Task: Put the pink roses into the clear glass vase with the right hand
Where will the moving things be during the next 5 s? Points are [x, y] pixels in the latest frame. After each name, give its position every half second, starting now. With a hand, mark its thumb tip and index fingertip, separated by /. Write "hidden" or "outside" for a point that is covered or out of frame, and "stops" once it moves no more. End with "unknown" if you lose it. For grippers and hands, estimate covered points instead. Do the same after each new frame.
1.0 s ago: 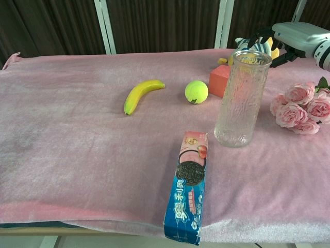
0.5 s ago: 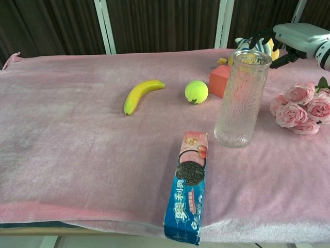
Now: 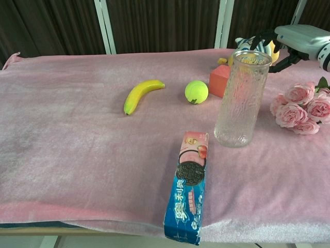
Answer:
pink rose bouquet: [306, 107] [306, 107] [308, 109] [316, 114] [320, 119] [325, 78] hidden hidden hidden hidden [288, 23]
right robot hand: [268, 71]/[251, 50] [301, 67]/[291, 33] [329, 103]/[304, 67] [329, 132]/[302, 87] [326, 143]/[317, 99] outside outside outside outside outside outside

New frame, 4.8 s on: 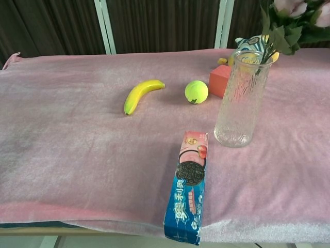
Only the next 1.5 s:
pink rose bouquet: [295, 18] [276, 31] [276, 32] [278, 31]
right robot hand: outside [277, 20]/[276, 5] [294, 30]/[291, 10] outside

